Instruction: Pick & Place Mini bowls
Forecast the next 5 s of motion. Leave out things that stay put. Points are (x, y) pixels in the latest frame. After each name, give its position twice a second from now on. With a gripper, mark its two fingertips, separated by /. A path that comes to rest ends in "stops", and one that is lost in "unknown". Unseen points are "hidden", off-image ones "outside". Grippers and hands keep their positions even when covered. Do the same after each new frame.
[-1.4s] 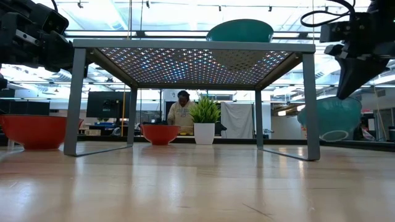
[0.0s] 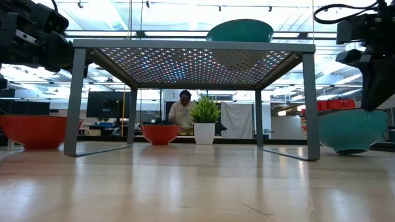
teal bowl: (352, 130) (354, 133) (356, 135) (357, 137) (357, 137) (358, 137) (359, 137) (356, 128) (346, 109) (325, 77) (302, 48)
robot's right gripper: (366, 108)/(366, 108) (368, 108)/(367, 108) (379, 110)/(371, 109) outside/(373, 106) outside/(379, 118) outside/(391, 123) outside (385, 106)/(385, 106) (363, 85)/(363, 85) (343, 53)/(343, 53) (317, 26)/(317, 26)

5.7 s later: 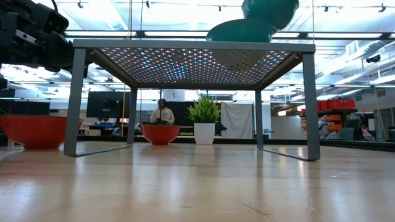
teal bowl: (270, 8) (248, 0) (238, 2) (240, 14) (241, 21) (241, 25) (241, 26) stops
robot's right gripper: outside outside outside outside (269, 8)/(269, 8) (268, 12)/(268, 12) (269, 14)/(265, 13) (276, 8)/(265, 3) outside outside (266, 3)/(266, 4)

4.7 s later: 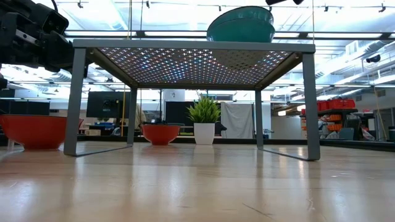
robot's right gripper: (267, 3)/(267, 3) (267, 7)/(267, 7) (269, 14)/(269, 14) (270, 15)/(270, 15) (267, 11)/(267, 11) (262, 6)/(262, 6) (266, 10)/(266, 10) (265, 11)/(265, 11) (295, 2)/(295, 2) (361, 26)/(361, 26) outside

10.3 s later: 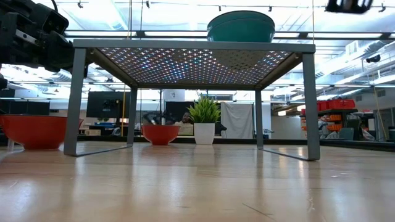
teal bowl: hidden hidden hidden (246, 0) (245, 7) (243, 20) (242, 27) stops
robot's right gripper: outside outside outside outside (250, 16)/(250, 16) (254, 29)/(254, 29) (253, 38)/(253, 38) (251, 35)/(253, 41) (251, 17)/(255, 28) (261, 2)/(262, 9) (257, 2)/(257, 2)

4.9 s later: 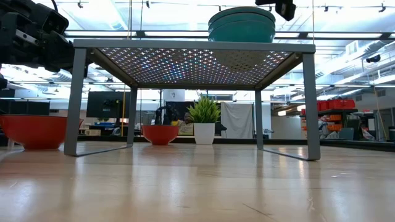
robot's right gripper: (257, 0)/(257, 2) outside outside outside outside outside outside outside outside stops

